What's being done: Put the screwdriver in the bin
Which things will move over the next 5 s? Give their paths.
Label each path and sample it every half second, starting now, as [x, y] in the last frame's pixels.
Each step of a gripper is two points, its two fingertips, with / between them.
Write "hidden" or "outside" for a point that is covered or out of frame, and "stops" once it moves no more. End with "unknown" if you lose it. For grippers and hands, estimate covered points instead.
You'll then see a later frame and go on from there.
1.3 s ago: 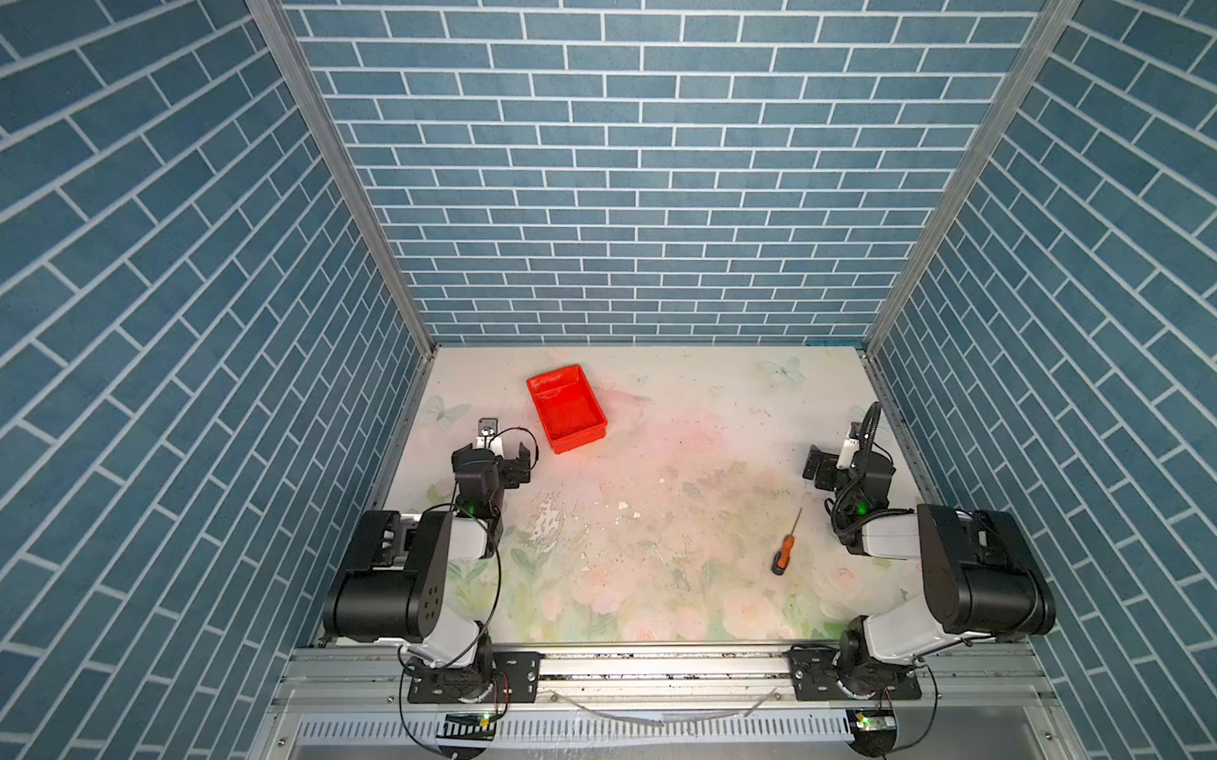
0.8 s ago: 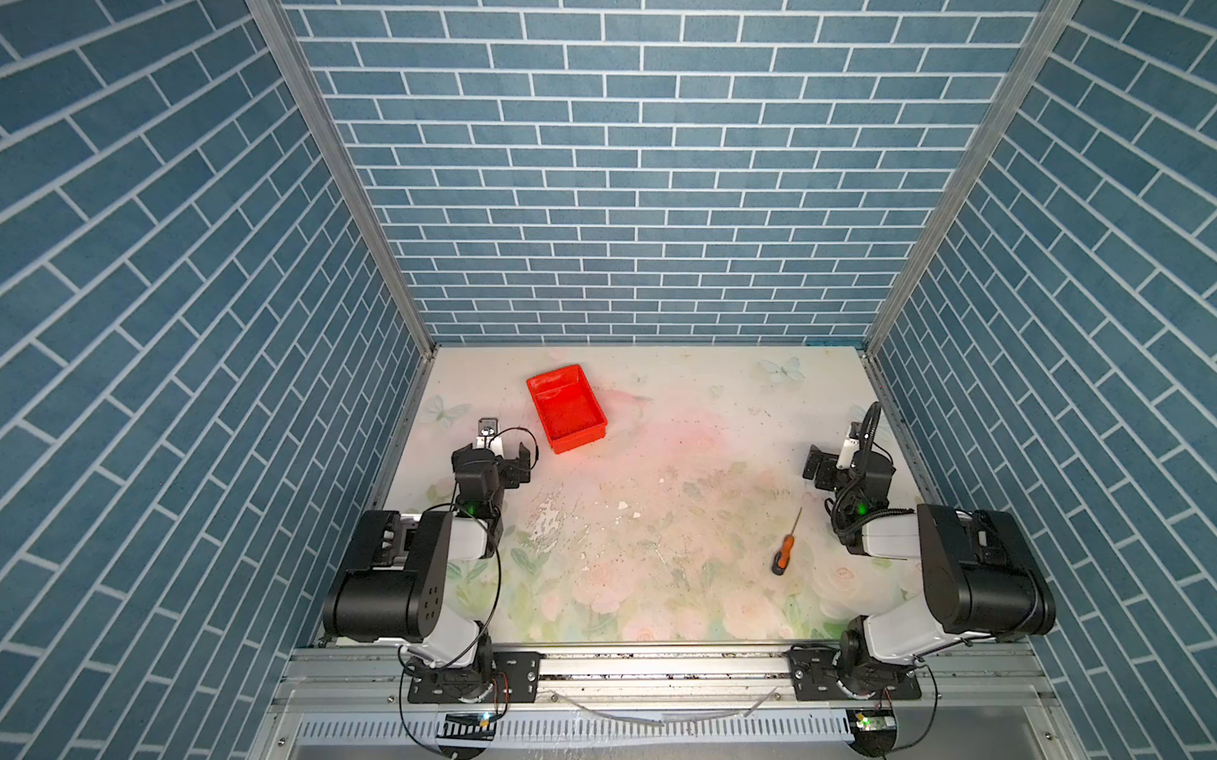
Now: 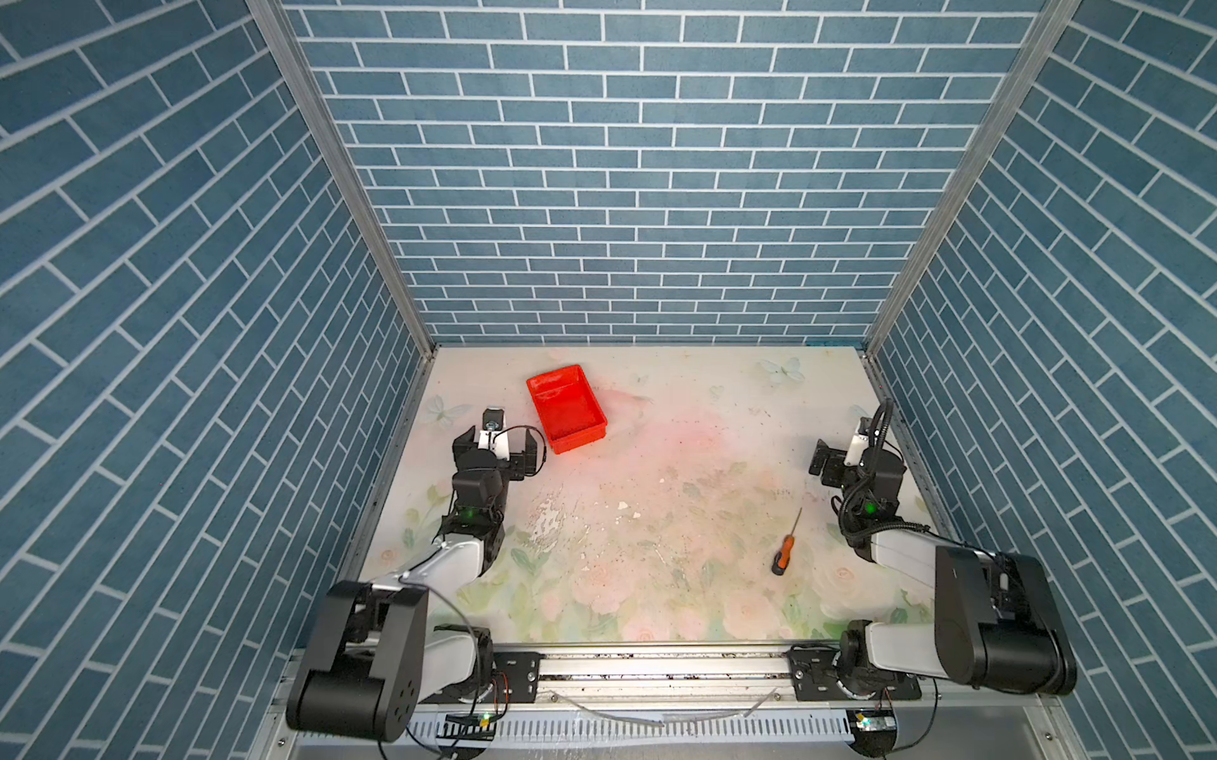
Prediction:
orange and black screwdriver: [785, 545] [785, 545] [785, 545] [785, 545] [784, 544] [784, 543] [783, 519] [758, 477] [739, 463] [731, 465] [706, 456]
left gripper: [470, 427]/[530, 431] [580, 435]/[630, 463] [657, 482]/[692, 530] [680, 498]/[710, 551] [683, 500]/[711, 553] [687, 498]/[715, 549] [698, 465]/[734, 503] [715, 465]/[744, 480] [730, 459]/[744, 469] [732, 458]/[740, 464] [708, 450]/[715, 456]
right gripper: [820, 441]/[882, 446] [814, 443]/[873, 448] [798, 502]/[832, 505] [786, 521]/[811, 527] [785, 524]/[797, 529] [785, 524]/[795, 528] [783, 498]/[789, 503] [760, 452]/[764, 457] [738, 435]/[742, 441] [729, 435]/[733, 440] [724, 441]/[740, 432]

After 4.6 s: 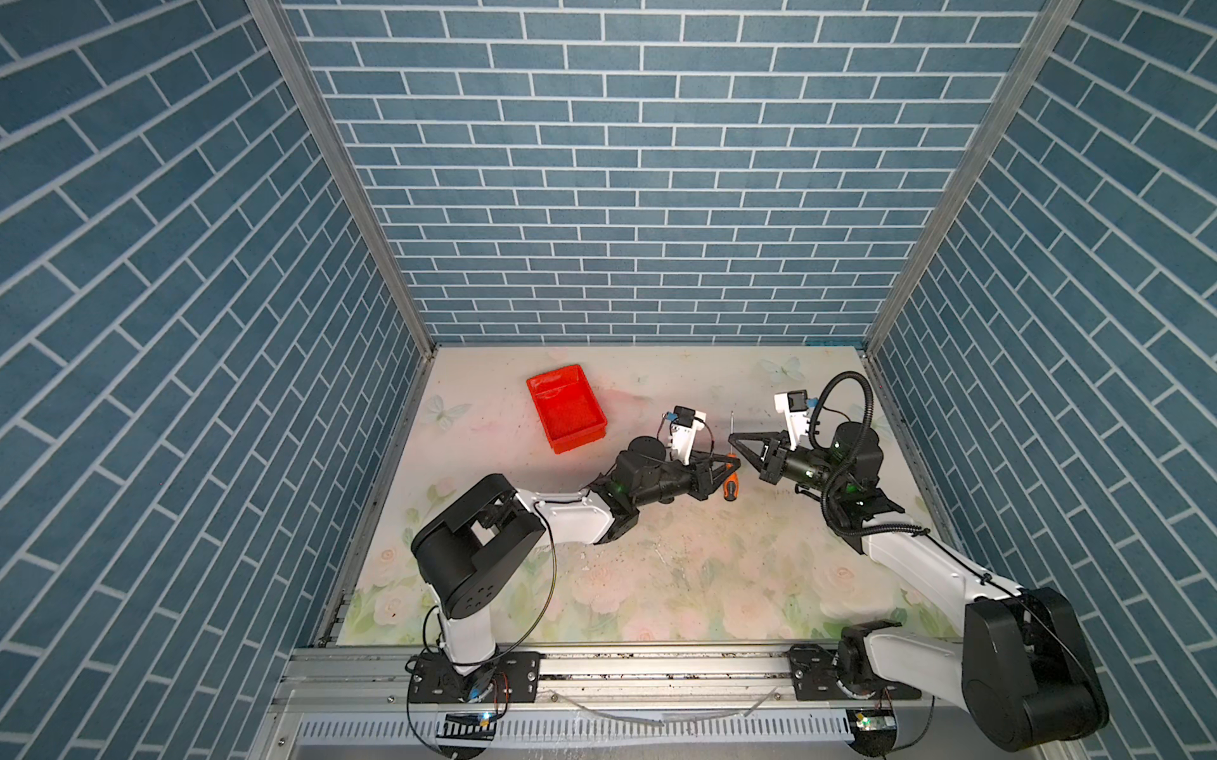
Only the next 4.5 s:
orange and black screwdriver: [730, 465] [700, 454] [643, 431] [578, 395] [569, 401] [567, 412] stops
left gripper: [732, 458]/[740, 464] [702, 448]/[709, 454] [641, 426]/[650, 429] [574, 391]/[584, 393] [565, 399]/[575, 399] [560, 407]/[578, 408] [552, 395]/[582, 393] [516, 404]/[568, 407] [484, 431]/[547, 437] [462, 452]/[523, 452]
right gripper: [728, 435]/[732, 441] [723, 443]/[742, 429] [705, 443]/[730, 422] [656, 446]/[683, 414] [638, 441]/[665, 407] [637, 444]/[665, 409] [648, 441]/[679, 407] [734, 433]/[780, 421] [806, 444]/[865, 450] [814, 452]/[877, 460]

